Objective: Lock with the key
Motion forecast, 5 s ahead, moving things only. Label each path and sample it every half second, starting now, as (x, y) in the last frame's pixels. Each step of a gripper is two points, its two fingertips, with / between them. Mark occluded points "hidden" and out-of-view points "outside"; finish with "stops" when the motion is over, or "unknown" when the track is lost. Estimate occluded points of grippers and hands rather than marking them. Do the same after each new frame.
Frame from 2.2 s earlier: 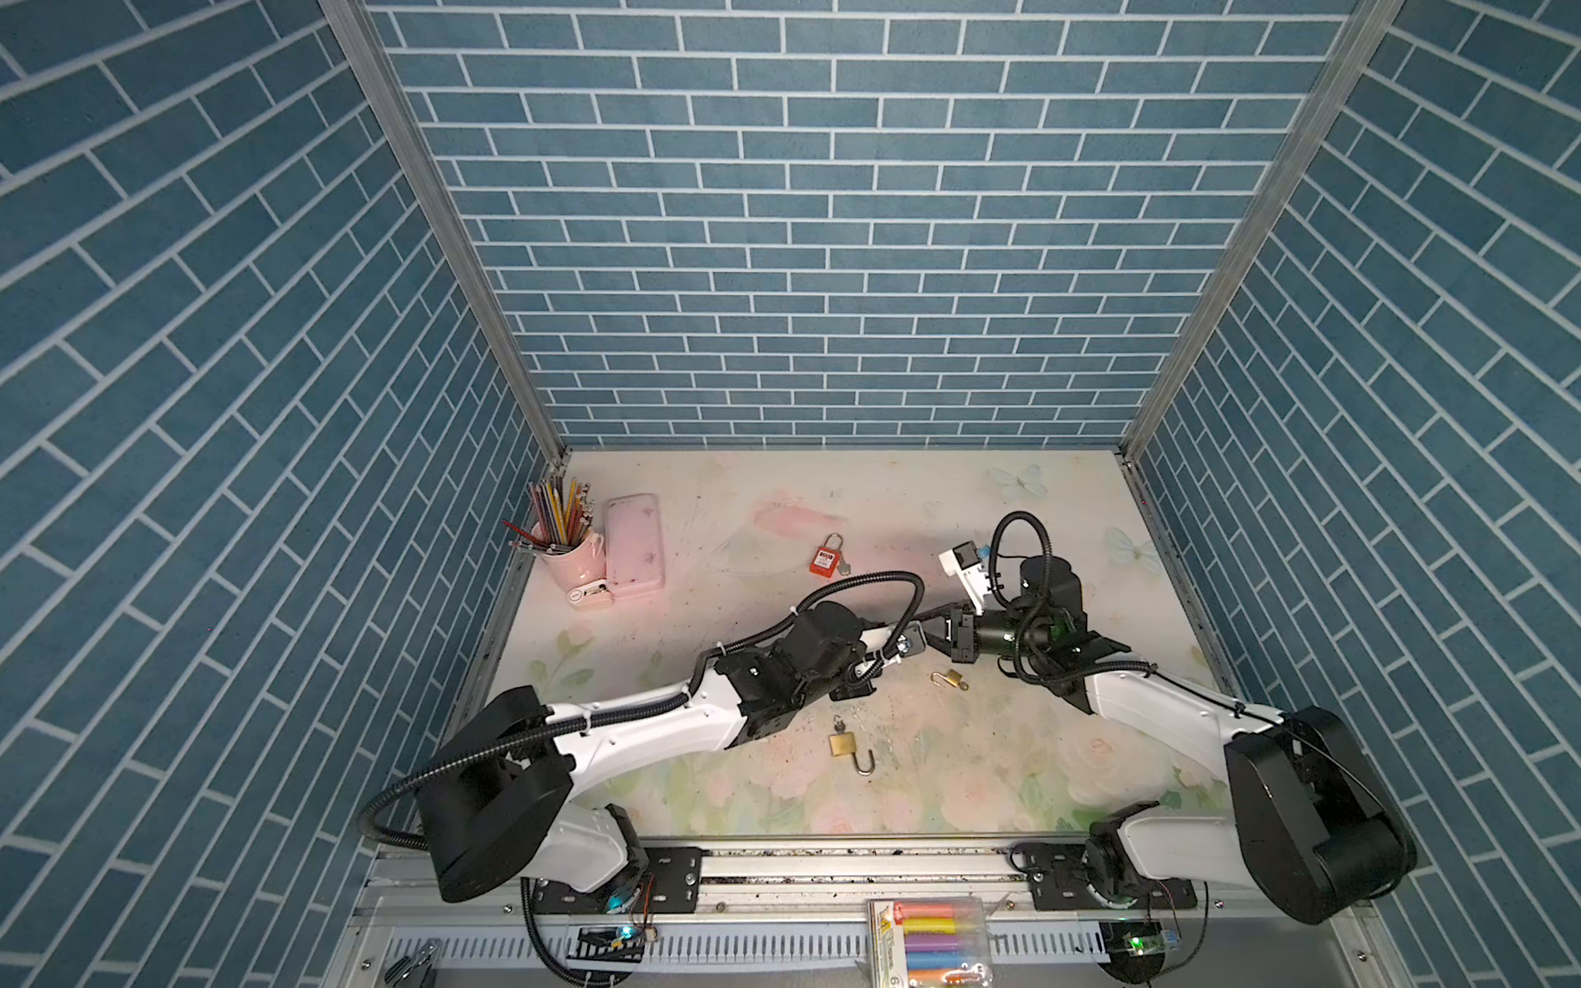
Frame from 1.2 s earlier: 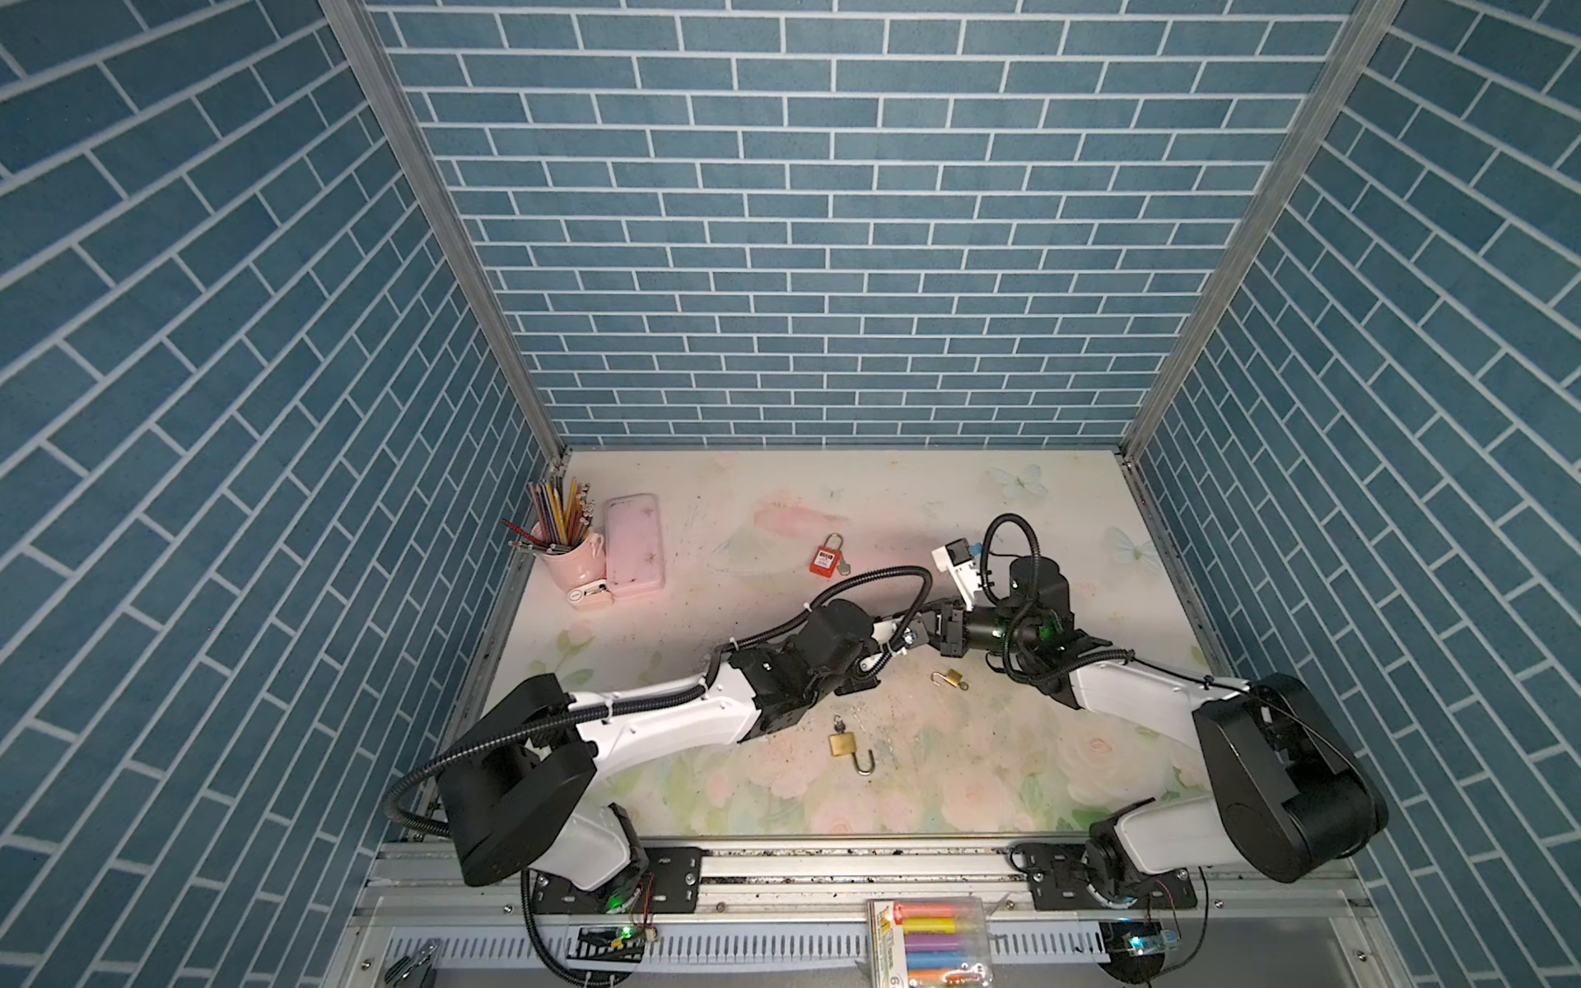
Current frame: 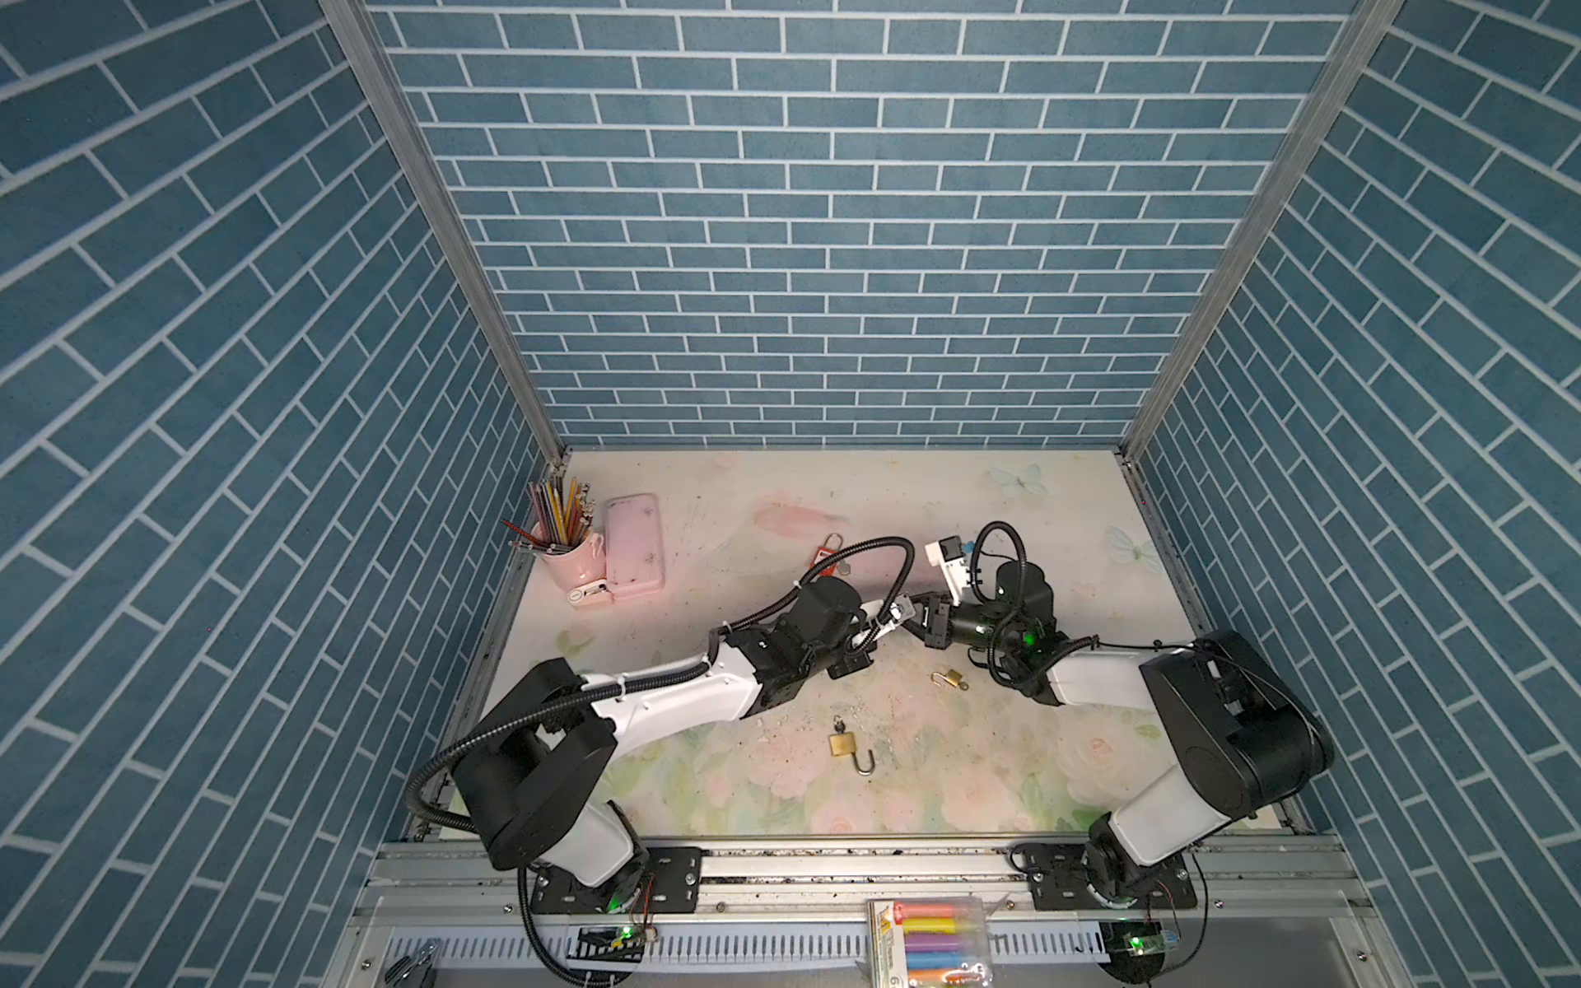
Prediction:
robot's left gripper: (869, 606)/(878, 625) (866, 603)/(877, 622) (861, 584)/(877, 599) (840, 565)/(859, 566) (846, 605)/(858, 595) (844, 604)/(855, 592) (843, 603)/(853, 591) (843, 604)/(853, 592) (841, 605)/(852, 592) (834, 602)/(844, 589) (780, 551)/(792, 539)
robot's right gripper: (881, 614)/(882, 614) (879, 609)/(880, 609) (908, 592)/(918, 584) (932, 614)/(946, 603) (892, 606)/(902, 597) (866, 617)/(874, 610) (858, 611)/(862, 608) (853, 614)/(856, 612) (854, 612)/(854, 611) (852, 613)/(852, 613) (864, 629)/(865, 629)

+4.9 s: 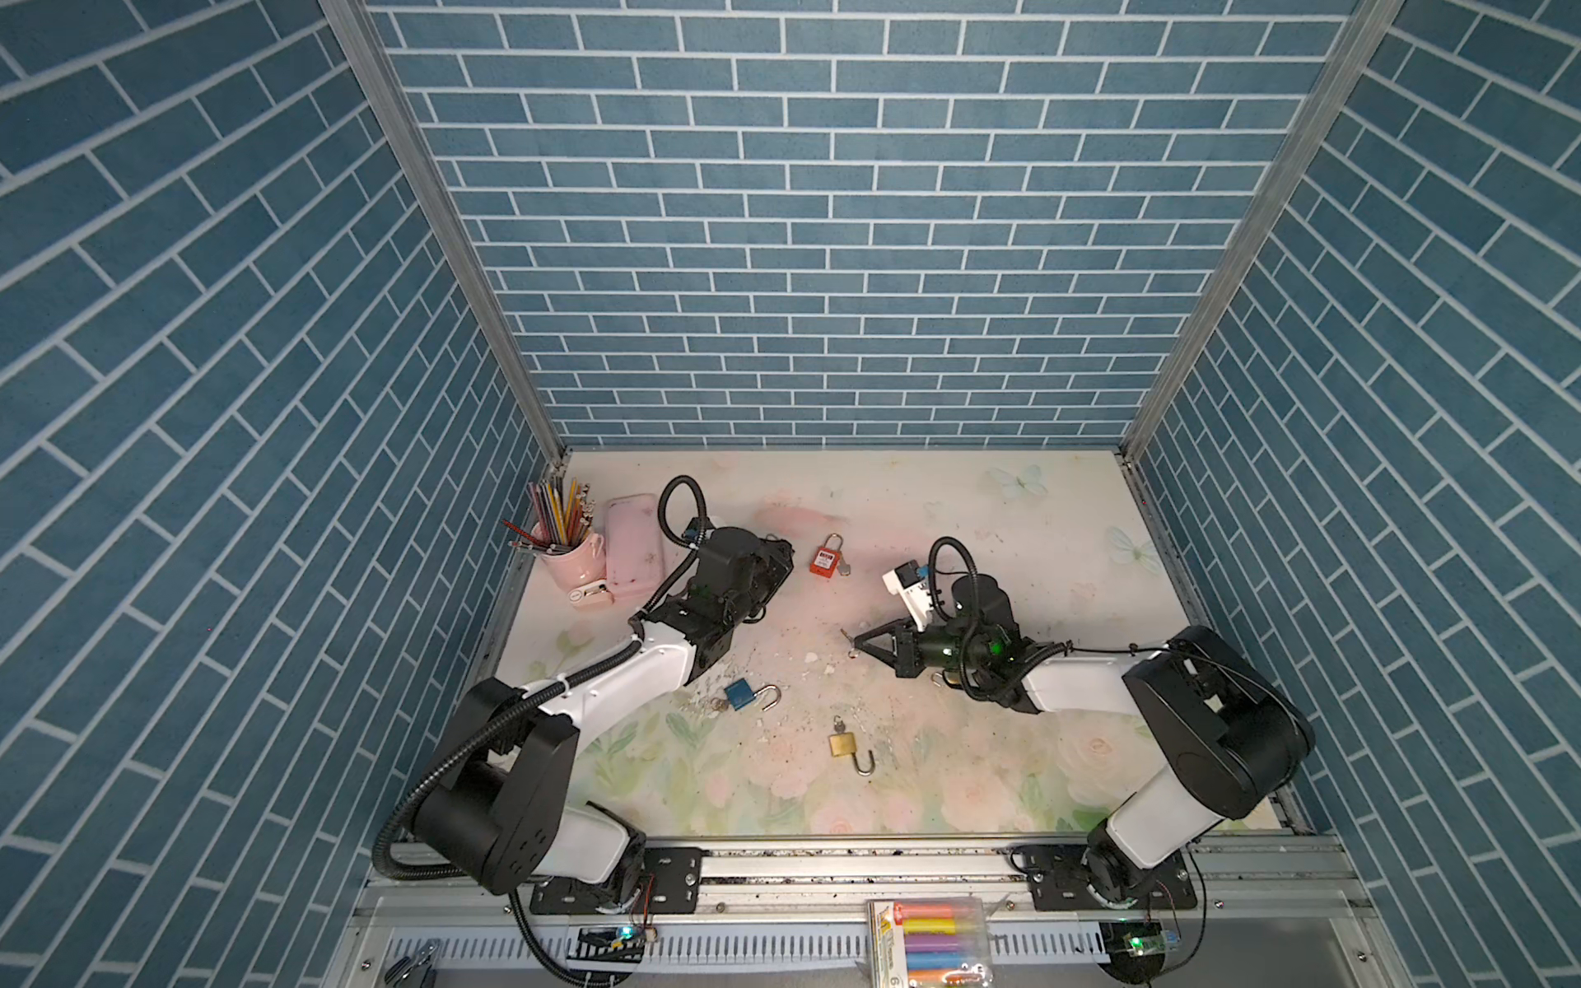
small silver key: (847, 640) (928, 588) (951, 593) (955, 592) (962, 589) (957, 588) (941, 592) (931, 600) stops
robot's left gripper: (777, 558)/(787, 544) (869, 538)/(887, 534) (899, 597)/(917, 595) (909, 590)/(927, 588) (903, 592)/(936, 589) (881, 540)/(923, 538) (781, 544)/(834, 540) (781, 539)/(834, 534) (772, 538)/(825, 532) (741, 580)/(790, 563) (775, 655)/(827, 644)
robot's right gripper: (857, 640)/(857, 640) (936, 588)/(937, 588) (958, 597)/(958, 597) (961, 596)/(961, 596) (966, 594)/(967, 594) (965, 596)/(965, 597) (943, 582)/(944, 582) (929, 590)/(931, 590) (934, 573)/(949, 577) (949, 615)/(971, 616) (938, 672)/(964, 670)

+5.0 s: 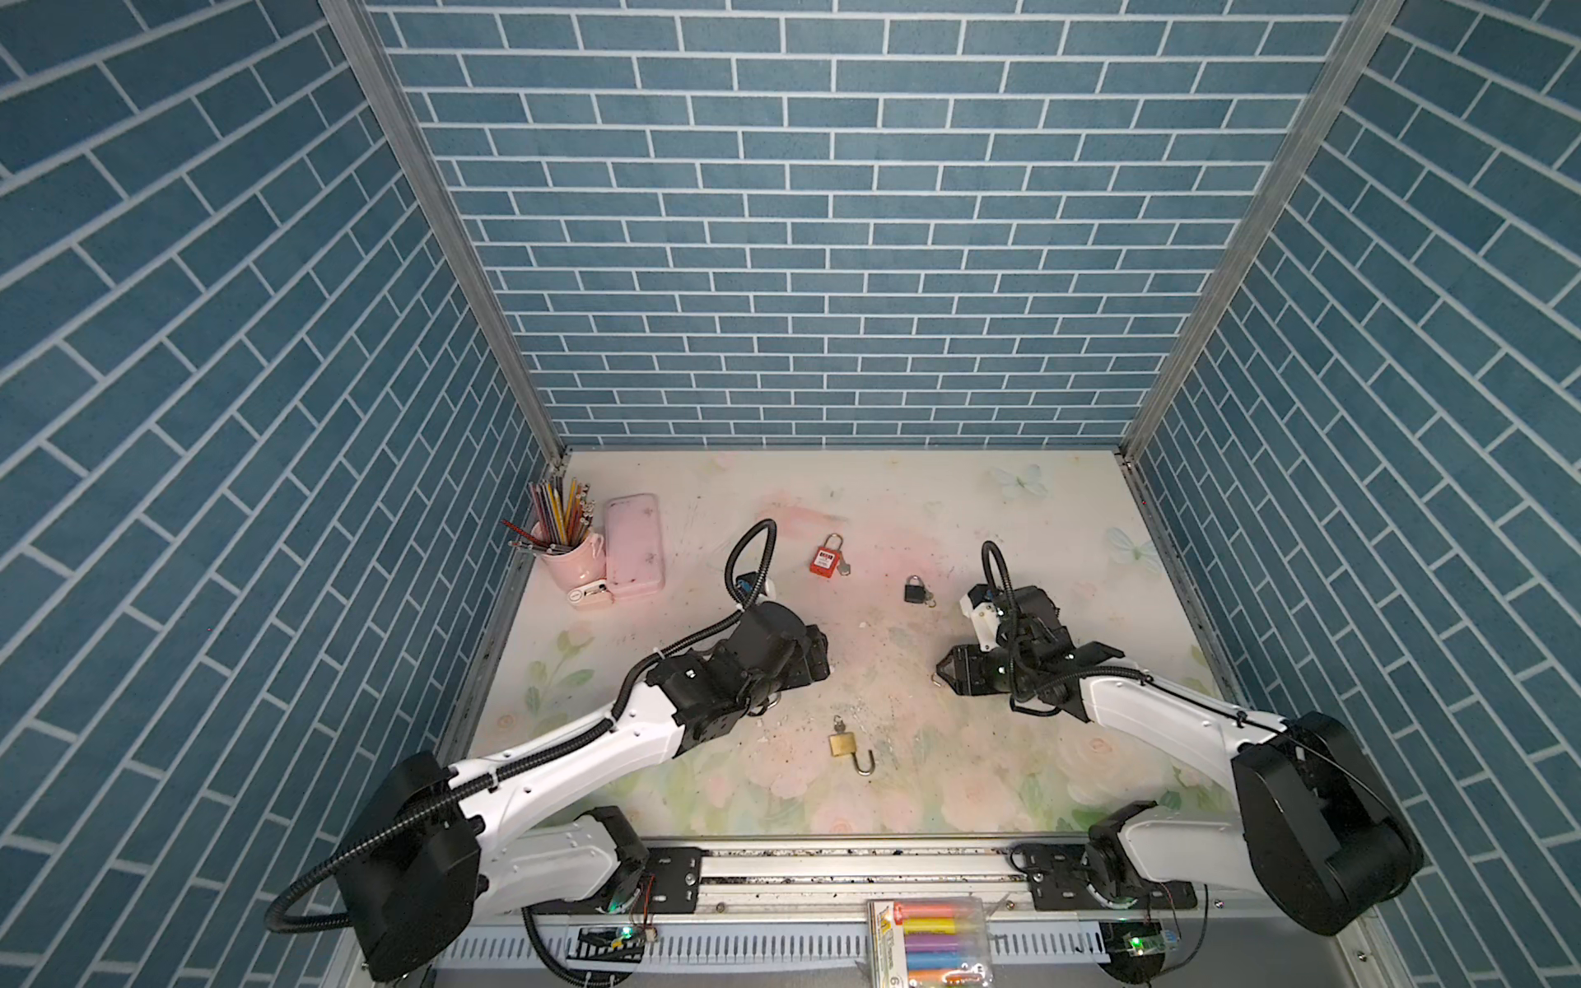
robot's left gripper: (773, 652)/(825, 640) (793, 717)/(846, 716) (805, 735)/(849, 748) (769, 737)/(819, 762) (804, 720)/(854, 749) (824, 706)/(871, 739) (853, 694)/(873, 754) (862, 698)/(847, 759) (863, 723)/(843, 766) stops
robot's right gripper: (937, 670)/(963, 668) (916, 684)/(939, 677) (915, 686)/(939, 676) (917, 667)/(941, 658) (942, 647)/(968, 643) (957, 645)/(983, 643) (961, 640)/(987, 639) (972, 631)/(996, 632) stops

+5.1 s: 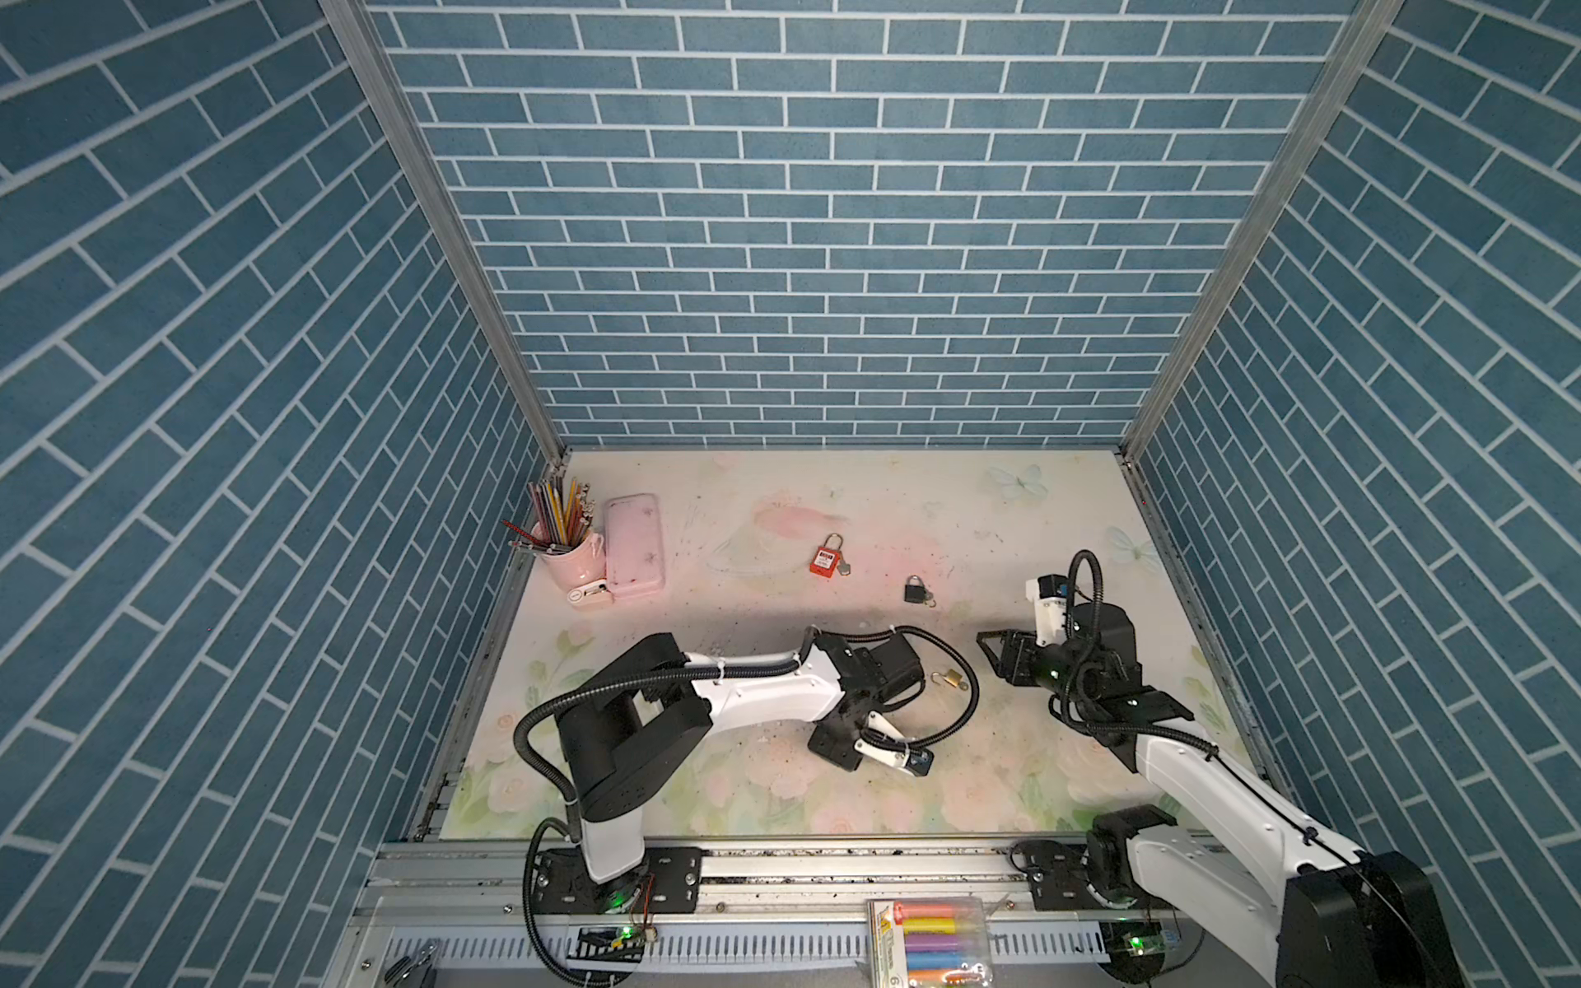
robot's left gripper: (856, 732)/(843, 758) (856, 730)/(847, 752) (873, 697)/(870, 721) (870, 675)/(871, 700) (871, 664)/(872, 689) (866, 658)/(867, 683) (867, 666)/(867, 691) (866, 665)/(866, 690) stops
robot's right gripper: (979, 637)/(1002, 638) (980, 636)/(1003, 638) (968, 634)/(987, 634) (921, 630)/(933, 621) (893, 644)/(906, 633) (895, 650)/(908, 641) (901, 627)/(919, 616) (884, 642)/(900, 632) (898, 650)/(911, 642) (895, 656)/(906, 645) (892, 658)/(897, 654)

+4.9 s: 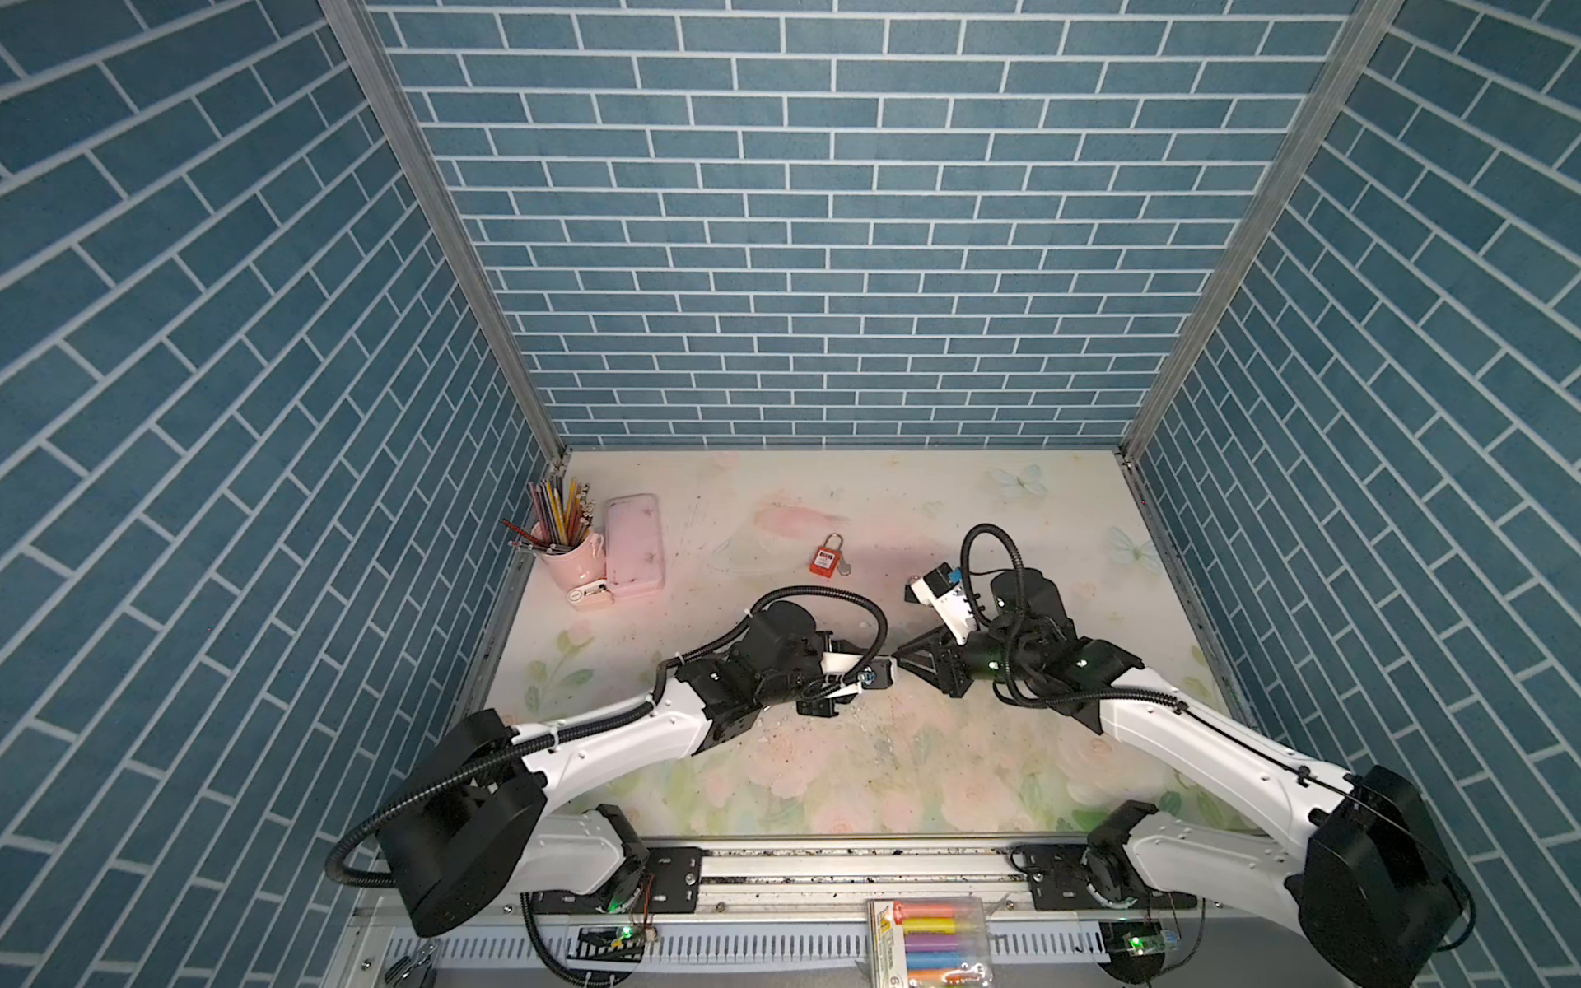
brass padlock: (872, 650) (872, 648) (870, 642) (870, 642) (870, 642) (865, 629) (865, 627) (870, 629) (876, 632) (879, 630) (891, 606)
robot's left gripper: (866, 653)/(868, 678) (862, 645)/(865, 669) (860, 633)/(865, 657) (861, 635)/(865, 659) (859, 630)/(864, 654) (855, 620)/(861, 642) (853, 623)/(860, 645) (855, 628)/(861, 650) (862, 626)/(868, 648) (861, 626)/(869, 648) (881, 593)/(896, 612)
robot's right gripper: (892, 659)/(898, 653) (887, 657)/(888, 656) (882, 662)/(887, 658) (883, 648)/(892, 640) (881, 640)/(883, 639) (875, 632)/(877, 631) (871, 633)/(873, 632) (870, 638)/(872, 637) (871, 637)/(872, 636) (872, 635)/(874, 635) (907, 595)/(920, 585)

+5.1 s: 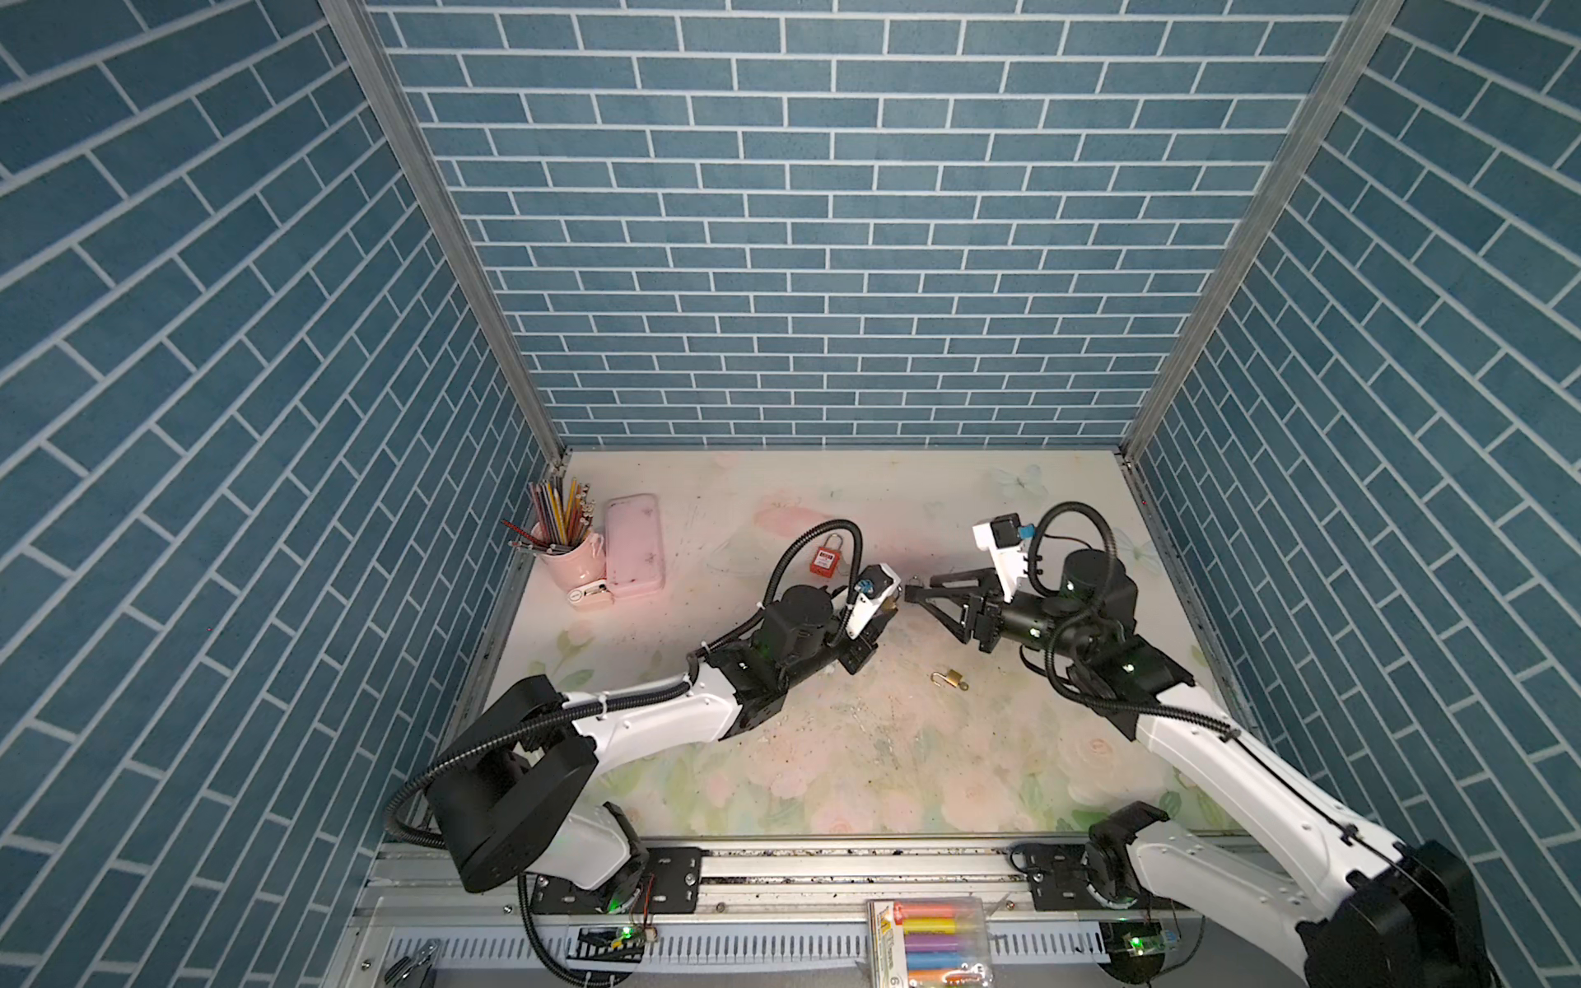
brass padlock: (894, 600) (857, 591) (841, 591) (838, 597) (837, 598) (835, 598) (833, 598) hidden hidden hidden hidden
robot's left gripper: (879, 593)/(895, 610) (848, 571)/(867, 569) (834, 599)/(846, 587) (833, 603)/(844, 589) (832, 603)/(843, 589) (829, 605)/(840, 591) (824, 603)/(835, 588) (754, 566)/(764, 550) (781, 577)/(796, 565) (806, 592)/(823, 581) (807, 599)/(823, 588)
robot's right gripper: (918, 594)/(931, 582) (922, 624)/(935, 612) (875, 625)/(886, 615) (854, 616)/(861, 609) (844, 607)/(847, 604) (843, 608)/(843, 608) (840, 608)/(841, 607) (853, 637)/(853, 637) (840, 616)/(846, 609) (827, 615)/(834, 608) (822, 609)/(823, 609)

